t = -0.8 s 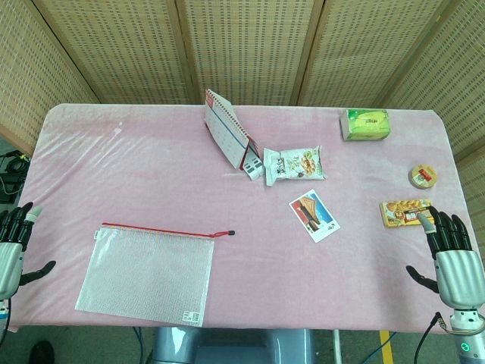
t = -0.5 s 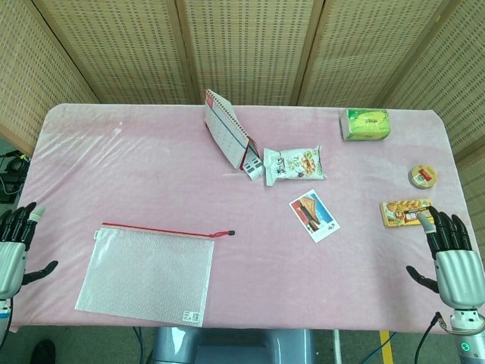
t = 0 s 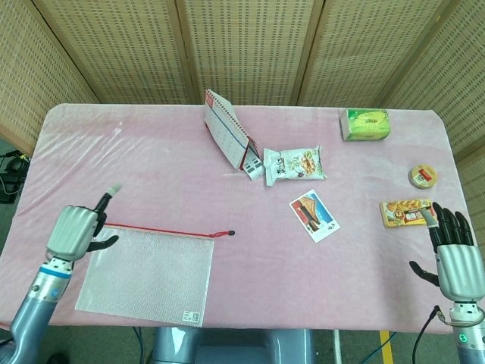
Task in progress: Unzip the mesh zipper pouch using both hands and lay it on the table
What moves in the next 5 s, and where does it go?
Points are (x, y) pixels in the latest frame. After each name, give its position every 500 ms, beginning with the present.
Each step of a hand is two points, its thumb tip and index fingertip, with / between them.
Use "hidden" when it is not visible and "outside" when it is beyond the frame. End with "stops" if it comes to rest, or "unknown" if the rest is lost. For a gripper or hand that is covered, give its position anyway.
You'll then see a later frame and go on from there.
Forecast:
translucent mesh pouch with red zipper: (148, 274) (148, 274) (148, 274) (148, 274) (148, 274) (148, 274) (148, 274) (157, 269) (173, 257) (186, 247) (198, 243)
left robot hand: (117, 237)/(120, 185) (174, 230)/(178, 204) (214, 228)/(219, 218) (225, 236)/(231, 226) (224, 237)/(229, 229) (221, 235)/(225, 229) (222, 235)/(226, 231) (227, 227)/(228, 223) (228, 211)/(229, 207) (234, 201)/(235, 197) (247, 200)/(249, 197)
right robot hand: (411, 262)/(422, 210) (412, 260)/(424, 207) (414, 258)/(425, 204) (416, 257)/(427, 204) (418, 256)/(430, 204) (418, 256)/(430, 203) (418, 256)/(430, 203) (415, 258)/(426, 204) (371, 243)/(376, 199) (314, 232)/(314, 199) (274, 228)/(273, 202)

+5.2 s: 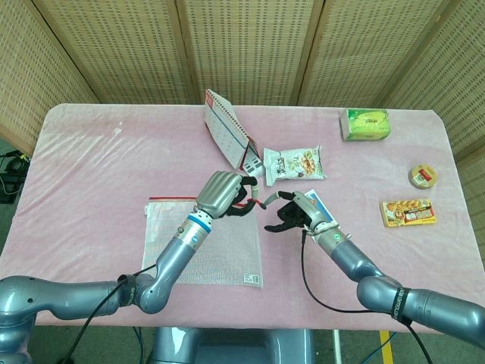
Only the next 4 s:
translucent mesh pouch with red zipper: (202, 242) (211, 240) (216, 236) (227, 239) (231, 235) (239, 224) (239, 219) (239, 219) (235, 224)
left robot hand: (253, 201)/(255, 198) (259, 203)/(262, 199) (260, 204)/(262, 200) (248, 199)/(249, 195) (228, 192)/(229, 188) (195, 184)/(195, 180) (161, 179)/(161, 175) (152, 179)/(151, 175) (135, 182)/(126, 136)
right robot hand: (265, 227)/(264, 204) (258, 220)/(262, 200) (258, 214)/(262, 200) (262, 211)/(266, 205) (267, 206)/(272, 201) (283, 198)/(289, 192) (291, 198)/(296, 192) (290, 202)/(296, 191) (310, 210)/(316, 167)

